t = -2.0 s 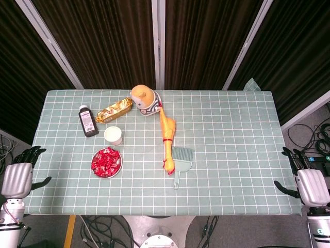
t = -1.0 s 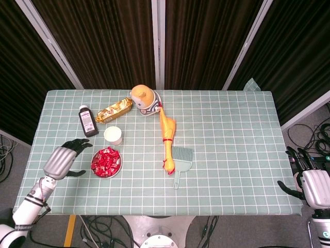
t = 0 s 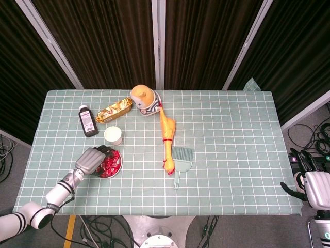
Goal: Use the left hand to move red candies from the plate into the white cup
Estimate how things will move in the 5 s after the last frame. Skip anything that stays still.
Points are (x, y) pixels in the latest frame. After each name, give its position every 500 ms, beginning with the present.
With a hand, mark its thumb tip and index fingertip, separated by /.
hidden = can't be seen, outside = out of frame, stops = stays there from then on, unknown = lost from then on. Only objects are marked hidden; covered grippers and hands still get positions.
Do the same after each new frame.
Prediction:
red wrapped candy: hidden (107, 161) (107, 161) (108, 148) (117, 134) (115, 135) hidden hidden hidden hidden hidden
left robot hand: (104, 171)/(113, 156) (106, 168)/(111, 158) (107, 163)/(109, 157) (109, 151)/(112, 145) (118, 137)/(120, 133) (115, 138)/(119, 131) (108, 147)/(116, 129) (97, 174)/(107, 153) (99, 176)/(108, 159) (100, 173)/(108, 161) (101, 170)/(106, 161)

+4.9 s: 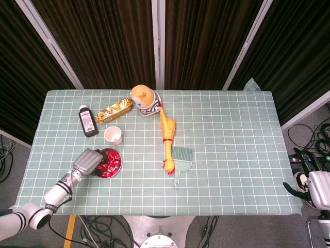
red wrapped candy: (105, 166) (106, 166) (107, 164) (116, 144) (121, 137) (122, 134) (120, 132) (117, 133) stops
left robot hand: (100, 171)/(107, 161) (103, 168)/(105, 162) (104, 165)/(106, 160) (112, 145)/(114, 140) (117, 138)/(119, 133) (118, 135)/(120, 131) (117, 134)/(118, 129) (113, 134)/(114, 130) (112, 134)/(115, 131) (105, 134)/(109, 118) (85, 154)/(89, 138)

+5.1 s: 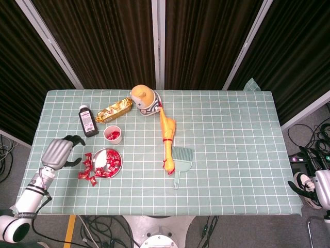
red wrapped candy: (88, 169) (88, 169) (89, 169) (88, 169) (88, 171) (88, 169) (92, 150) (106, 134) (112, 132) stops
red wrapped candy: (84, 176) (84, 176) (84, 175) hidden (78, 180) stops
left robot hand: (81, 159)/(85, 144) (83, 174)/(86, 161) (85, 175)/(87, 163) (86, 174)/(87, 165) (86, 174)/(87, 166) (86, 171)/(87, 164) (90, 153)/(91, 146) (104, 136)/(105, 129) (107, 135)/(110, 124) (94, 144)/(98, 127) (85, 159)/(88, 146)

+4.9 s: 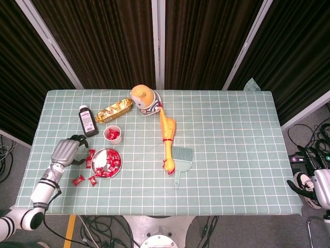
left robot hand: (84, 160)/(88, 147) (89, 157)/(92, 145) (91, 157)/(94, 145) (88, 158)/(91, 146) (87, 153)/(88, 143) (91, 154)/(94, 143) (91, 155)/(93, 143) (93, 156)/(95, 145) (92, 157)/(93, 147) (92, 156)/(93, 147) (90, 153)/(92, 147)

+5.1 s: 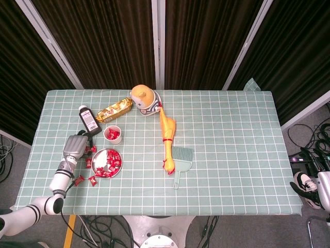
red wrapped candy: (91, 149) (89, 137) (110, 131) (113, 133) stops
left robot hand: (90, 152)/(91, 147) (89, 141)/(89, 134) (110, 135)/(111, 129) (110, 136)/(114, 125) (93, 148)/(97, 133) (83, 164)/(88, 151) (82, 173)/(89, 162) (83, 172)/(90, 161) (80, 170)/(86, 159) (82, 168)/(86, 158) (84, 167)/(86, 159)

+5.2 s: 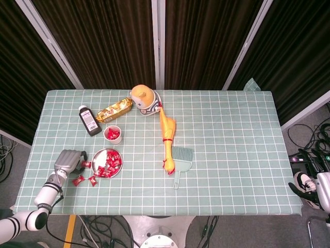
red wrapped candy: (86, 164) (86, 159) (92, 139) (111, 130) (115, 129) stops
left robot hand: (84, 167)/(86, 160) (84, 162)/(84, 156) (90, 142)/(91, 135) (108, 133)/(109, 126) (109, 134)/(112, 125) (93, 136)/(96, 124) (75, 170)/(77, 160) (78, 183)/(79, 171) (78, 184)/(79, 172) (78, 183)/(78, 173) (78, 183)/(78, 176)

